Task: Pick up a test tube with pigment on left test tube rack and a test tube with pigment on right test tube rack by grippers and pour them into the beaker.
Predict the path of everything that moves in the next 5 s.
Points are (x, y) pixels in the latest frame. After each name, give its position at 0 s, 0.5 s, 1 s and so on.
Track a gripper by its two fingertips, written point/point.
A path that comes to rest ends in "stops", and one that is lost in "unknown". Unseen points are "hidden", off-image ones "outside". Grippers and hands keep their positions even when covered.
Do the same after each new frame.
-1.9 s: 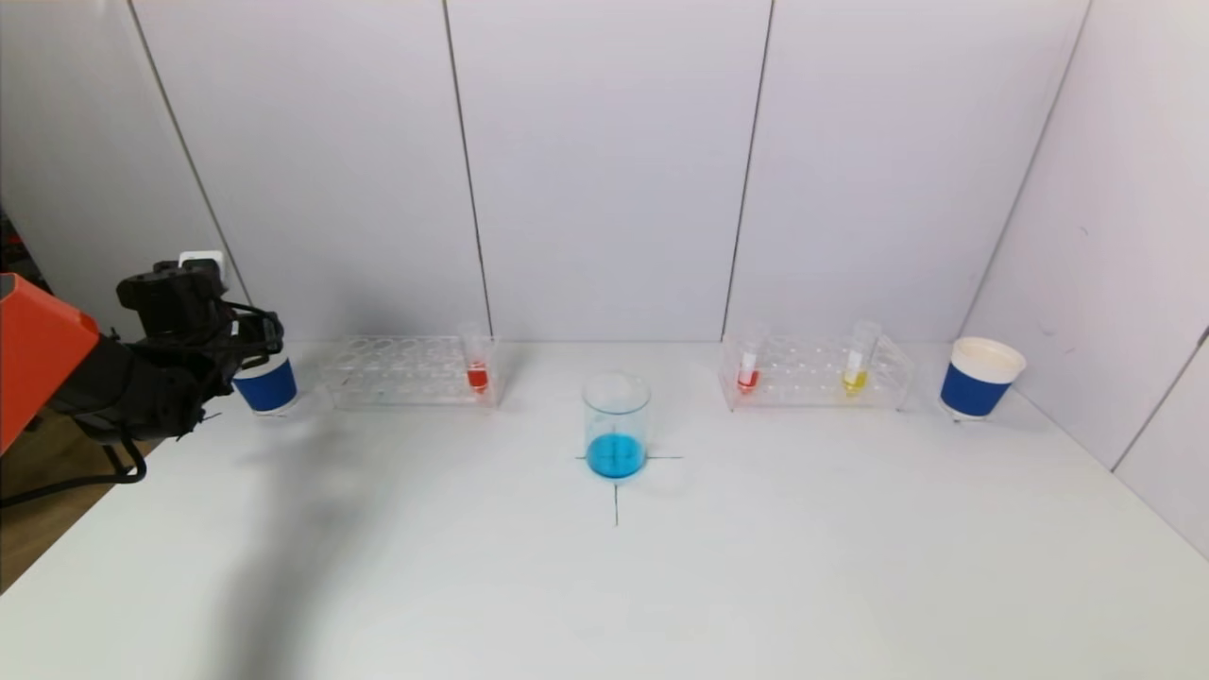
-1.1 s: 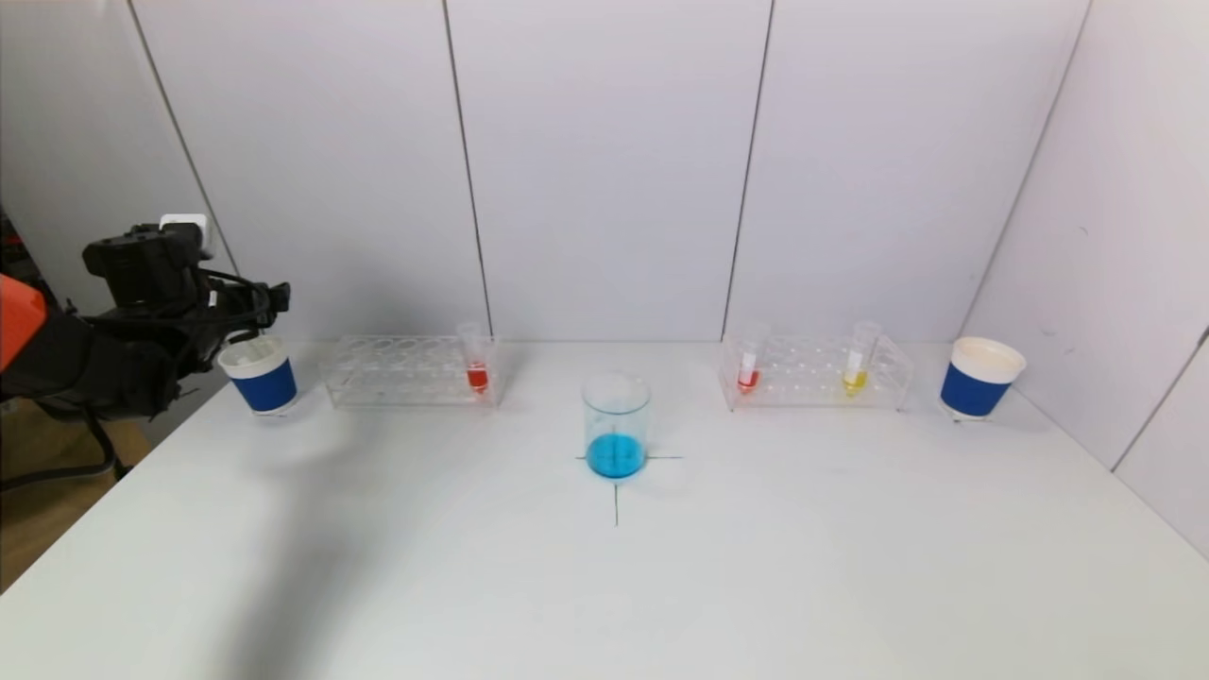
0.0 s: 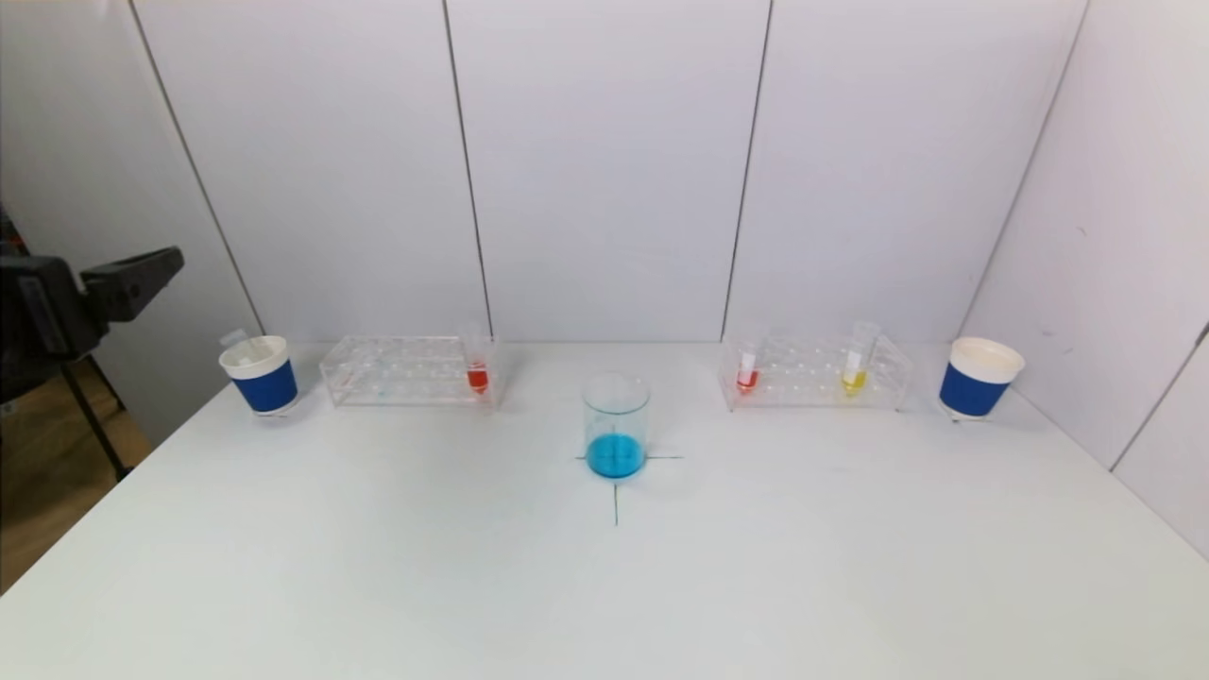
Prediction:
robot's left gripper: outside/(141, 248) outside outside outside outside stops
robot's right gripper: outside outside outside outside outside outside outside outside outside outside (1130, 239)/outside

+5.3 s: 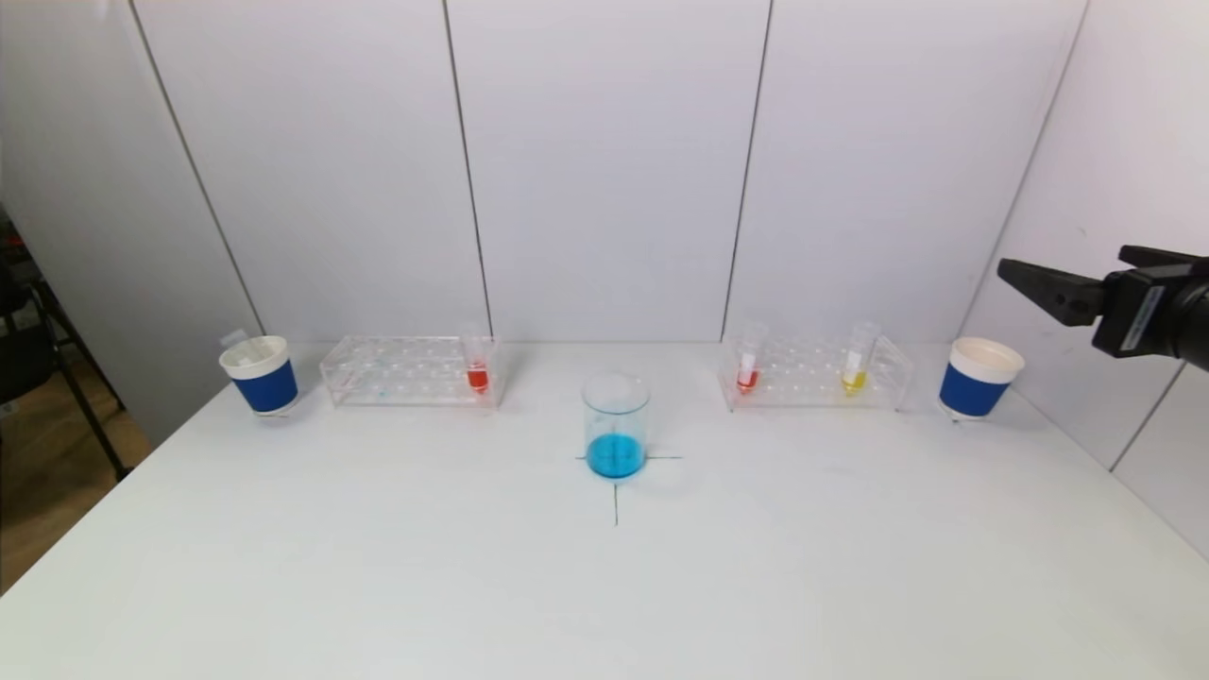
robot's right gripper: (1013, 254)/(1131, 249) (936, 282)/(1034, 283) (899, 313)/(988, 315) (873, 331)/(955, 335) (860, 337)/(937, 343) (848, 343)/(922, 349) (843, 343)/(916, 349) (842, 335)/(913, 342) (835, 330)/(905, 336) (830, 328)/(899, 332) (827, 333)/(895, 337)

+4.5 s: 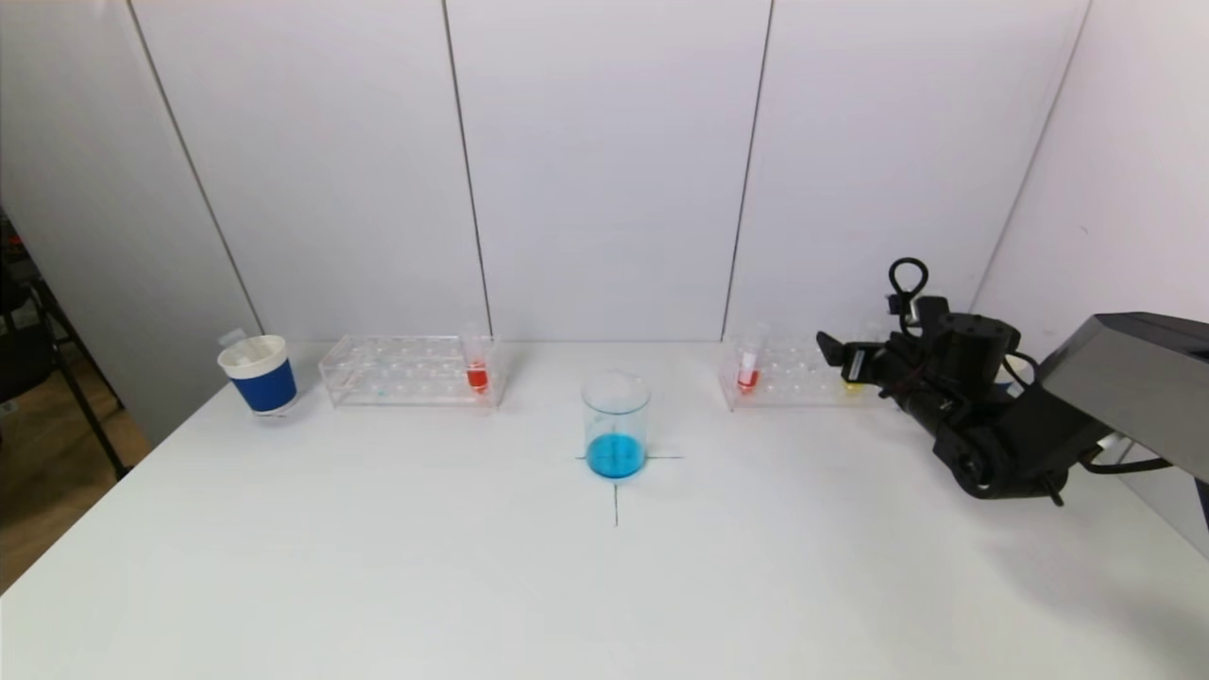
test tube with yellow pigment: (859, 361) (859, 361) (859, 361) (859, 361) (859, 361) (860, 361) (861, 361) (882, 321) (902, 281) (914, 237) (895, 173)
robot's right gripper: (830, 328)/(899, 332) (827, 333)/(895, 337) (826, 332)/(894, 335) (825, 333)/(893, 336) (825, 333)/(892, 336) (845, 334)/(872, 335) (848, 335)/(869, 336) (849, 332)/(869, 332) (869, 297)/(890, 297) (913, 189)/(938, 189) (959, 71)/(989, 71)

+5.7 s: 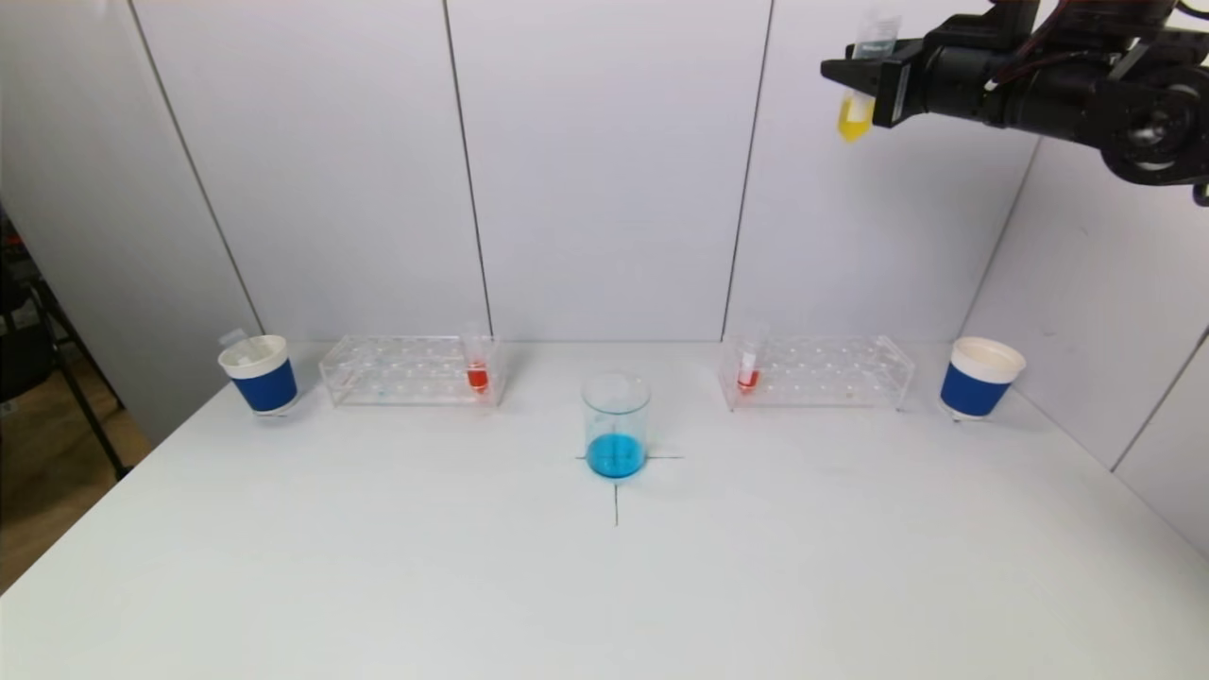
test tube with yellow pigment: (867, 79) (763, 157) (688, 206) (669, 231) (667, 262) (665, 294) (665, 310) (663, 316) stops
robot's right gripper: (833, 55)/(855, 45) (728, 147)/(744, 129) (655, 202)/(666, 181) (630, 227)/(640, 203) (617, 251)/(624, 227) (624, 289)/(628, 265) (626, 305)/(629, 282) (623, 316)/(626, 294) stops

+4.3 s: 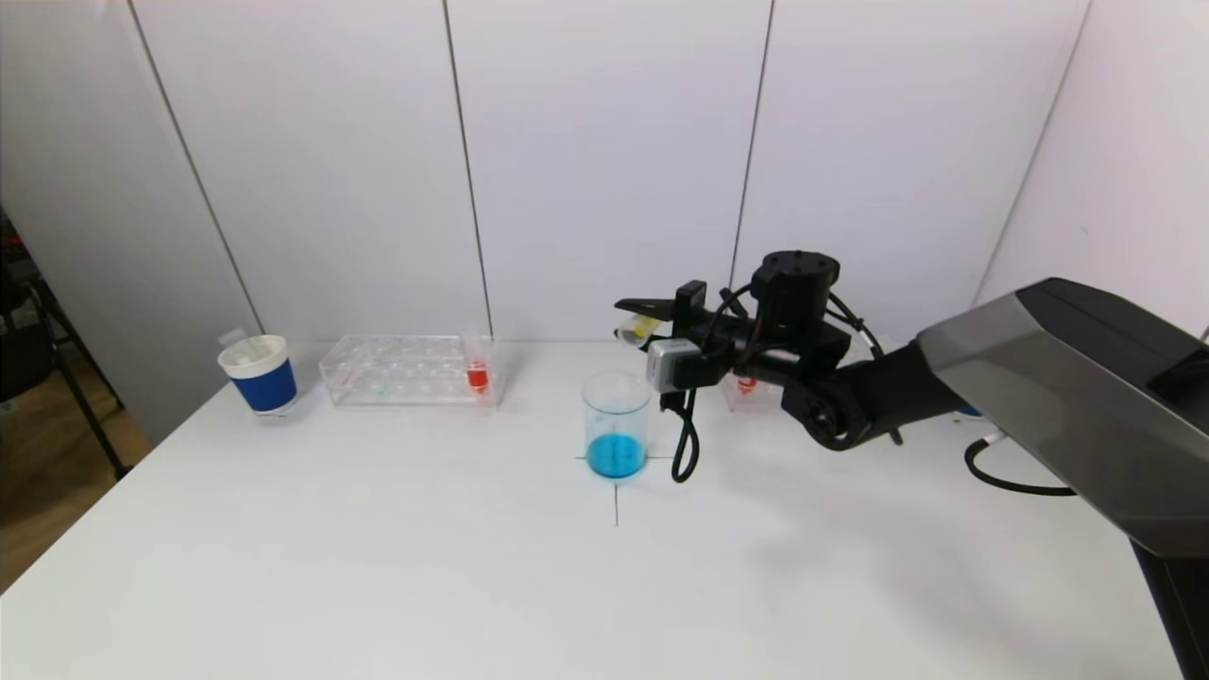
test tube with yellow pigment: (657, 319) (656, 320) (656, 319) (657, 312) (657, 306) (655, 298) (650, 297) (641, 302) (646, 295) (673, 231) (742, 168)
robot's right gripper: (620, 319)/(622, 297) (620, 325)/(621, 303) (624, 318)/(623, 297) (627, 311)/(625, 291) (629, 306)/(626, 287) (629, 298)/(625, 280) (623, 294)/(618, 277) (612, 303)/(607, 285) (613, 292)/(612, 270) (641, 221)/(653, 199) (708, 141)/(730, 129)

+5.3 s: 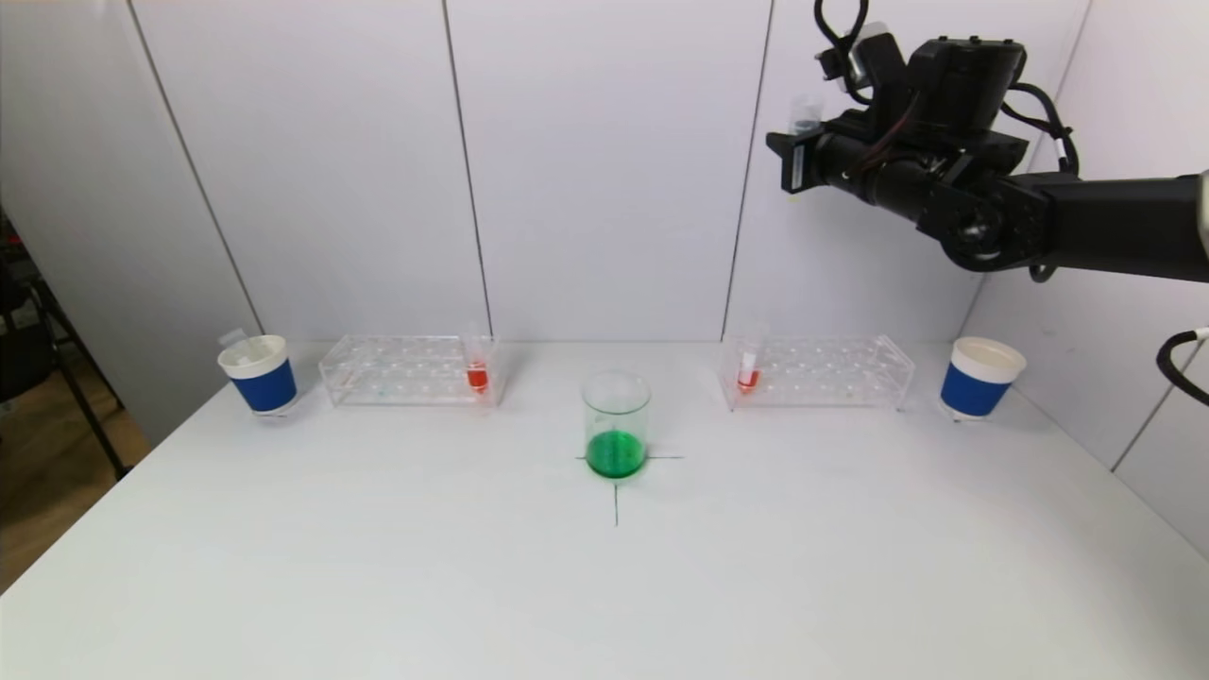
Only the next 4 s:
test tube with yellow pigment: (805, 145) (880, 178) (956, 211) (1010, 245) (1020, 285) (1019, 316) (1008, 331) (1001, 341) (997, 345)
robot's right gripper: (779, 124)/(802, 117) (883, 148)/(907, 146) (948, 188)/(974, 188) (1003, 221)/(1028, 223) (1016, 262)/(1041, 264) (1001, 291)/(1024, 293) (990, 307)/(1012, 310) (984, 318)/(1006, 321) (981, 322)/(1004, 325)

